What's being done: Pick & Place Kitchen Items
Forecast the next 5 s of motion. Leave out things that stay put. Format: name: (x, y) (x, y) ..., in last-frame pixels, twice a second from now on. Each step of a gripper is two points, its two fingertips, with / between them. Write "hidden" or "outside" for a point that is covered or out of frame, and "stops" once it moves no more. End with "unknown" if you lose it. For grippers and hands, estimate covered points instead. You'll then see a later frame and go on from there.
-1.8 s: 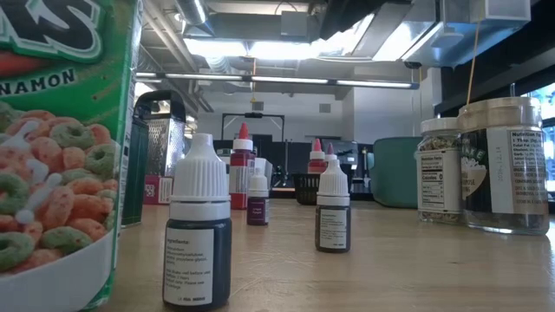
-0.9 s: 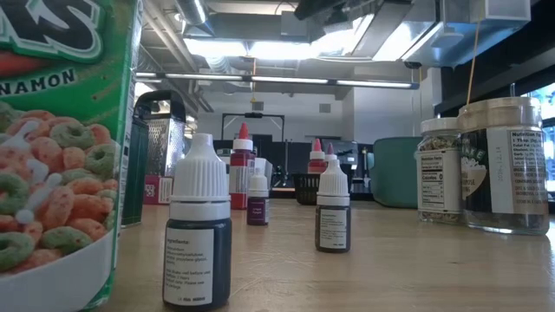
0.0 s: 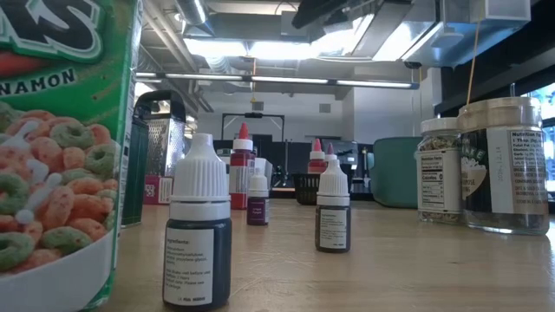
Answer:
red cereal box: hidden hidden hidden (196, 29) (207, 26) (218, 24) (229, 22) (229, 22) (230, 23) (242, 31) (292, 46)
robot's left gripper: outside outside (66, 8)/outside (178, 14)/(166, 8) (199, 14)/(190, 11) (206, 9)/(196, 6) (206, 9)/(196, 6) (205, 9)/(196, 6) (205, 8)/(193, 3) (217, 4)/outside outside
robot's right gripper: (300, 13)/(294, 25) outside outside outside outside outside outside outside outside outside (272, 8)/(275, 19)

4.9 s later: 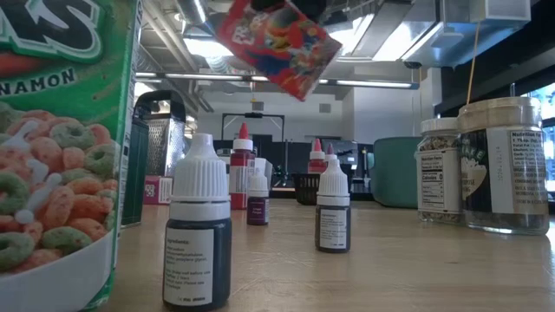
red cereal box: (278, 45) (349, 48) (411, 55) (442, 72) (473, 90) (456, 97) (443, 110) (440, 123) hidden hidden hidden
robot's left gripper: outside (202, 8)/(183, 3) (189, 20)/(171, 14) (181, 26)/(164, 22) stops
robot's right gripper: (255, 8)/(258, 20) (351, 15)/(358, 20) (390, 45)/(399, 43) (427, 59)/(435, 58) (444, 77)/(453, 76) (418, 71)/(430, 70) (425, 98)/(437, 96) (425, 114)/(438, 112) (425, 123)/(439, 121) (419, 127)/(437, 125) (405, 115)/(422, 113)

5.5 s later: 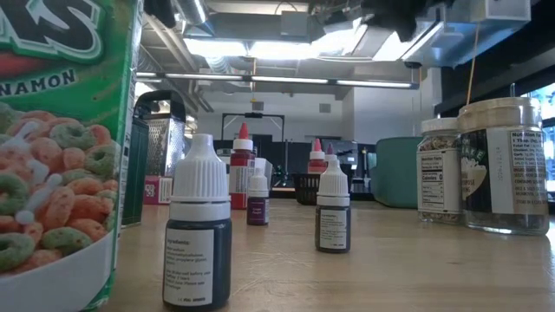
robot's left gripper: (171, 29)/(154, 18) (169, 28)/(151, 15) (206, 7)/outside (215, 12)/outside (181, 15)/outside (168, 76)/(129, 57) (156, 115)/(110, 101) (157, 127)/(109, 118) (159, 148)/(114, 143) (147, 168)/(104, 162) (140, 167)/(112, 163)
robot's right gripper: (360, 3)/(359, 20) outside outside outside outside outside outside outside outside/(390, 11) (405, 1)/(386, 17) outside/(386, 16)

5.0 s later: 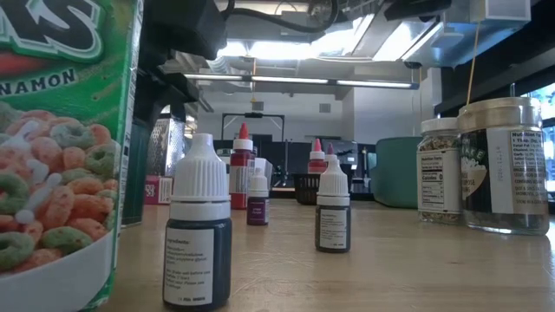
dark green tin: (127, 172) (138, 154) (156, 64) (183, 71) (211, 77) (218, 94) (224, 115) (226, 135) (226, 148) (226, 165) hidden
robot's left gripper: (140, 167)/(112, 163) (147, 149)/(128, 146) (171, 64)/(159, 61) (209, 49)/(204, 48) (218, 74)/(215, 72) (230, 87)/(228, 87) (230, 107)/(228, 107) (230, 129)/(229, 129) (231, 139)/(230, 138) (231, 156)/(230, 155) (231, 166)/(230, 165)
robot's right gripper: outside/(386, 16) outside/(385, 16) outside/(385, 16) outside/(385, 16) (401, 2)/(383, 18) (395, 7)/(379, 22) (395, 7)/(379, 22) (396, 9)/(380, 24) (396, 10)/(380, 24) (397, 11)/(381, 25) (393, 25)/(377, 36)

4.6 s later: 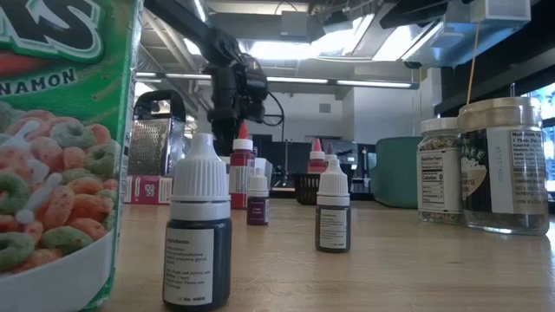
robot's left gripper: (231, 158)/(229, 158) (231, 166)/(230, 166) (229, 166)/(227, 165) (228, 167)/(227, 165) (230, 157)/(229, 155) (242, 109)/(243, 105) (214, 53)/(215, 41) (217, 63)/(210, 50) (220, 120)/(216, 116) (216, 138)/(212, 135) (234, 160)/(231, 160)
robot's right gripper: (397, 11)/(381, 25) (393, 26)/(377, 36) (393, 26)/(377, 36) (393, 26)/(377, 36) (393, 26)/(377, 37) (390, 22)/(374, 33) (335, 4)/(329, 21) (323, 7)/(318, 25) (322, 1)/(317, 20) (323, 5)/(317, 21) (325, 8)/(318, 24)

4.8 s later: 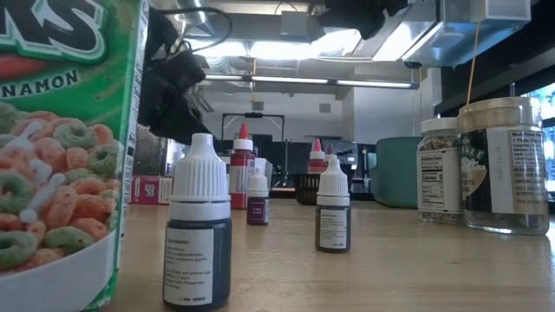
red squeeze bottle: (242, 169) (243, 169) (245, 169) (246, 169) (247, 169) (248, 161) (253, 140) (261, 114) (265, 98) stops
robot's left gripper: (227, 151)/(224, 150) (240, 168)/(238, 169) (260, 179)/(259, 183) (255, 196)/(252, 201) (255, 195)/(252, 201) (254, 196)/(253, 199) (266, 144)/(265, 142) (276, 128)/(275, 128) stops
robot's right gripper: (323, 5)/(318, 22) (325, 8)/(319, 25) (325, 9)/(319, 26) (328, 15)/(322, 31) (329, 17)/(322, 32) (334, 27)/(327, 41) (300, 68)/(300, 73) (273, 52)/(275, 60) (260, 52)/(264, 61) (254, 64)/(259, 72) (252, 62)/(257, 69)

